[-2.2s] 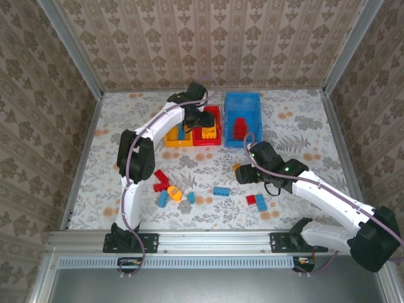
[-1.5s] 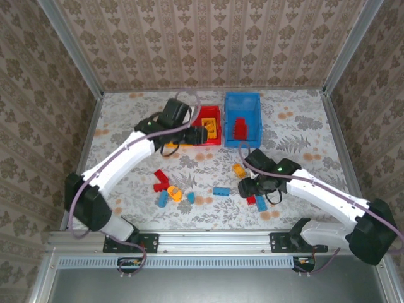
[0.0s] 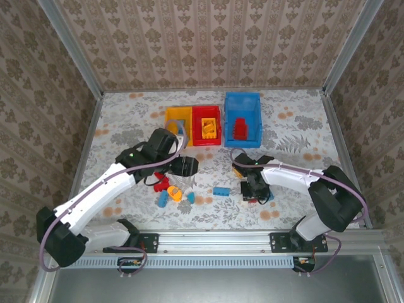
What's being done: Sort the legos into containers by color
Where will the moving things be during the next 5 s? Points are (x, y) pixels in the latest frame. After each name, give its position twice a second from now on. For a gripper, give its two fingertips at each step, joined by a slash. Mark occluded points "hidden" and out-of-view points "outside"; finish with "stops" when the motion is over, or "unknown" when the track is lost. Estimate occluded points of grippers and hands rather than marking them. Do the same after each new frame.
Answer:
small red square brick: (252, 199) hidden (240, 126) (240, 126) (240, 126) (240, 126) hidden hidden hidden (240, 126) (240, 126)
blue rectangular brick: (221, 191) (221, 191) (221, 191) hidden (223, 191) (217, 167) hidden (177, 135) hidden hidden hidden
robot's left gripper: (181, 164)/(196, 167) (196, 162)/(210, 167) (213, 165)/(226, 174) (221, 181)/(227, 197) (222, 191)/(223, 196) (215, 168)/(217, 171) (176, 126)/(180, 127) (173, 129)/(177, 130) (172, 124)/(184, 127) (179, 147)/(193, 150) (178, 157)/(192, 160)
robot's right gripper: (249, 199)/(255, 199) (238, 134)/(244, 135) (237, 120)/(246, 122) (236, 110)/(248, 112) (250, 135)/(263, 139) (248, 153)/(260, 155) (223, 157)/(235, 157) (221, 152)/(234, 152) (233, 169)/(248, 164) (235, 171)/(244, 168) (233, 170)/(239, 168)

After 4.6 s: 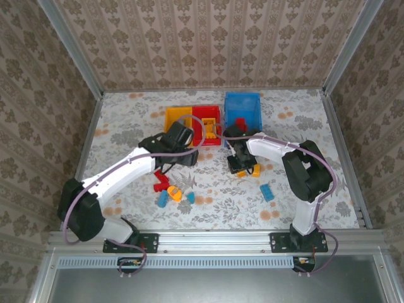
long yellow brick: (239, 170) (231, 165) (220, 152) (210, 139) (199, 126) stops
robot's left gripper: (179, 153)/(193, 156) (177, 156)/(191, 158) (173, 153)/(187, 155) (165, 167)/(180, 169) (157, 171)/(171, 170) (176, 179)/(189, 184) (241, 174)/(251, 186) (267, 178)/(278, 189) (255, 183)/(270, 189) (255, 187)/(273, 187) (259, 196)/(277, 193)
robot's right gripper: (235, 171)/(243, 169) (228, 165)/(234, 163) (202, 120)/(207, 120) (200, 119)/(209, 120) (195, 116)/(206, 116) (208, 138)/(221, 136) (263, 141)/(280, 143) (305, 130)/(327, 140) (312, 132)/(335, 142) (307, 130)/(329, 139) (308, 135)/(329, 143)

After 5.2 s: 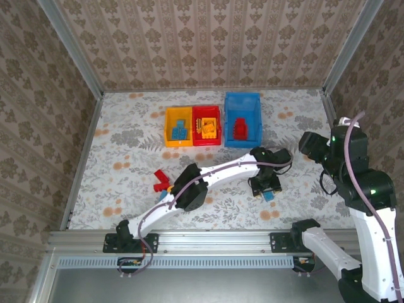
blue rectangular brick: (267, 193) (250, 185) (210, 155) (180, 132) (176, 128) hidden hidden hidden hidden hidden (178, 131)
robot's left gripper: (260, 195)/(273, 193) (255, 193)/(261, 191) (207, 153)/(213, 151) (170, 128)/(176, 128) (169, 122)/(174, 122) (170, 124)/(180, 123) (178, 123)/(192, 122) (197, 155)/(210, 157) (182, 148)/(196, 148) (169, 151)/(182, 150) (160, 166)/(174, 164)
robot's right gripper: (308, 137)/(329, 145) (302, 141)/(322, 149) (268, 144)/(283, 147) (225, 149)/(239, 148) (215, 142)/(229, 141) (222, 148)/(238, 148) (249, 162)/(267, 165) (252, 170)/(263, 172) (227, 157)/(233, 156) (199, 123)/(205, 123) (193, 121)/(204, 122)

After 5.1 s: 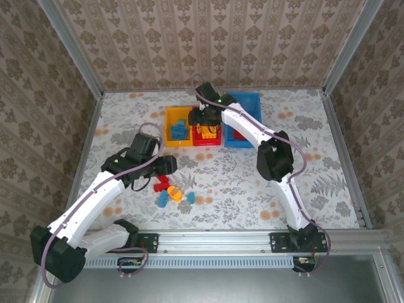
red rectangular brick: (161, 176) (161, 176) (161, 176) (162, 176) (165, 174) hidden (234, 115) (230, 117) stops
robot's left gripper: (159, 167)/(173, 165) (146, 174)/(159, 171) (129, 184)/(140, 180) (125, 187)/(136, 183) (131, 184)/(144, 180) (166, 157)/(179, 156) (199, 146)/(213, 149) (207, 154)/(221, 162) (189, 186)/(201, 198) (187, 191)/(199, 204) (187, 199)/(194, 206)
robot's right gripper: (192, 122)/(203, 123) (175, 146)/(187, 140) (158, 178)/(170, 168) (158, 178)/(167, 171) (167, 170)/(172, 166) (234, 110)/(240, 111) (232, 112)/(238, 113) (231, 111)/(242, 114) (224, 123)/(238, 125) (230, 156)/(245, 158) (232, 159)/(247, 160)

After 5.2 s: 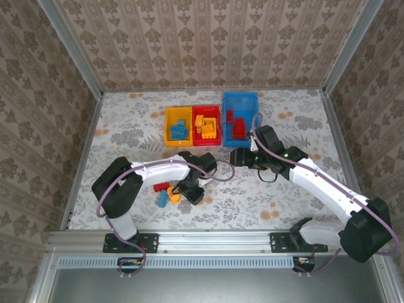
oval yellow brick: (174, 194) (174, 194) (174, 194) (174, 194) (174, 194) (174, 194) (174, 195) (187, 165) (199, 135) hidden (211, 117)
robot's left gripper: (189, 197)/(194, 201) (175, 133)/(181, 133) (177, 121)/(183, 120) (176, 120)/(187, 118) (151, 127)/(164, 122) (127, 168)/(140, 160) (125, 178)/(139, 170) (130, 175)/(143, 167) (160, 149)/(172, 144) (185, 127)/(198, 126) (176, 133)/(190, 132)
robot's right gripper: (232, 159)/(246, 160) (220, 146)/(234, 145) (212, 138)/(226, 138) (211, 141)/(224, 140) (184, 181)/(196, 169) (171, 205)/(183, 190) (168, 200)/(178, 190) (176, 190)/(183, 184) (197, 120)/(206, 119) (203, 114)/(213, 114) (198, 111)/(210, 111)

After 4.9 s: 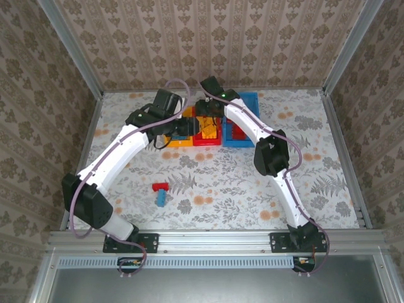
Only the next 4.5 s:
narrow blue brick: (161, 198) (161, 198) (161, 198) (164, 177) (169, 151) (173, 125) stops
robot's left gripper: (182, 129)/(196, 128) (155, 185)/(171, 185) (156, 200)/(170, 199) (161, 198)/(167, 198) (169, 143)/(174, 142) (170, 117)/(175, 116) (170, 119)/(179, 117) (157, 122)/(168, 118) (125, 171)/(137, 163) (121, 188)/(133, 180)
robot's right gripper: (199, 112)/(211, 112) (186, 130)/(201, 126) (189, 170)/(201, 164) (190, 169)/(201, 164) (197, 147)/(209, 144) (194, 132)/(206, 130) (194, 134)/(206, 132) (180, 177)/(191, 165) (167, 193)/(175, 175) (162, 190)/(168, 177)

